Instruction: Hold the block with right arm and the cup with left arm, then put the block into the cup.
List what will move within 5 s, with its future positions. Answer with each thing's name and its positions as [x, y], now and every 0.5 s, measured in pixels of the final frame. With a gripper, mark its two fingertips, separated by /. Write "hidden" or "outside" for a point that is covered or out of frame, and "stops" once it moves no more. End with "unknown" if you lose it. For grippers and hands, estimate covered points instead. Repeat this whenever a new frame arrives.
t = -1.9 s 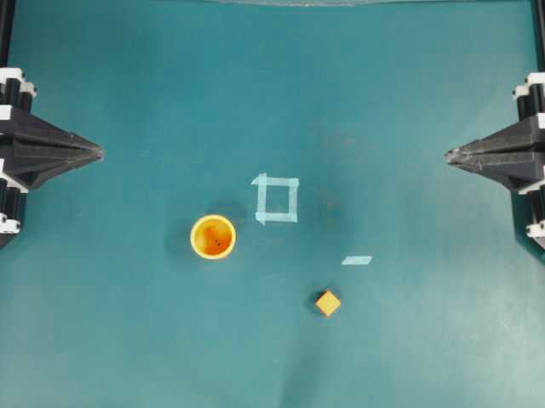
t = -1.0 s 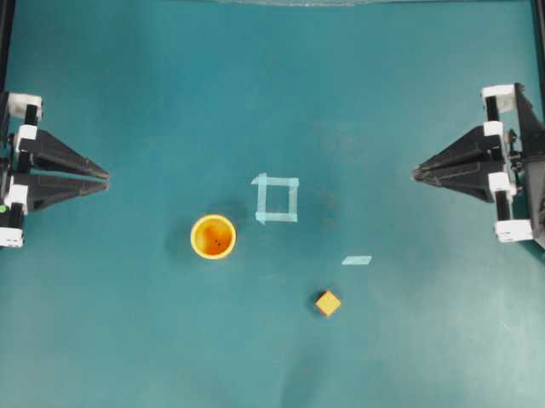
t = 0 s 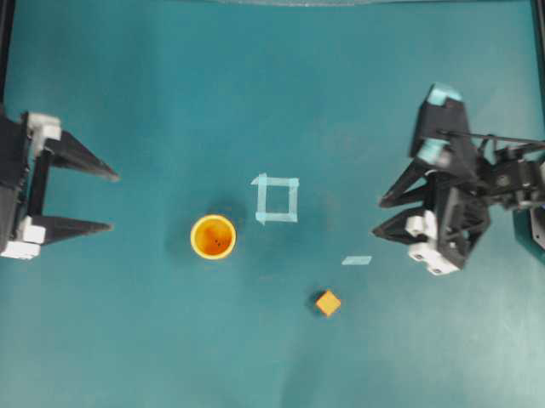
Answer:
orange cup: [213, 236] [213, 236] [213, 236] [213, 236] [218, 236] [222, 234] [241, 233] [261, 226] [261, 224] [262, 217] [270, 209]
orange block: [328, 303] [328, 303] [328, 303] [328, 303] [328, 303] hidden hidden hidden hidden [319, 287] [301, 249]
robot's left gripper: [121, 173]/[112, 233] [168, 208]/[157, 264] [192, 219]/[185, 272] [203, 222]/[199, 275] [230, 216]/[228, 269] [234, 220]/[232, 267] [254, 222]/[251, 266] [272, 213]/[268, 257] [273, 211]/[269, 254] [273, 204]/[270, 247] [279, 199]/[276, 242]
robot's right gripper: [372, 247]/[383, 198] [334, 268]/[358, 226] [339, 292]/[364, 248] [335, 308]/[358, 263] [325, 314]/[349, 269] [316, 317]/[339, 273] [310, 319]/[335, 277] [309, 325]/[334, 284] [312, 322]/[334, 286] [305, 312]/[322, 276] [289, 277]/[301, 234]

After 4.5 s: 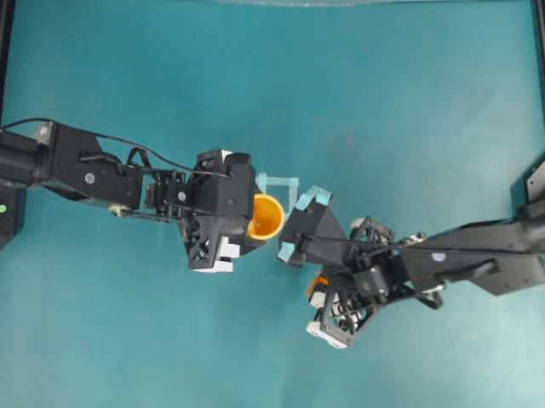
orange cup: [262, 217] [270, 209] [278, 201] [283, 198] stops
orange block: [319, 287] [301, 248] [283, 210] [281, 188] [285, 181] [285, 183] [286, 188] [286, 193] stops
robot's left gripper: [273, 204]/[270, 247] [279, 199]/[276, 242] [294, 186]/[293, 230] [296, 185]/[296, 229] [301, 184]/[300, 228] stops
robot's right gripper: [305, 312]/[322, 276] [289, 277]/[301, 234] [264, 230]/[277, 186] [272, 212]/[286, 170] [272, 206]/[287, 164] [273, 209]/[289, 162] stops

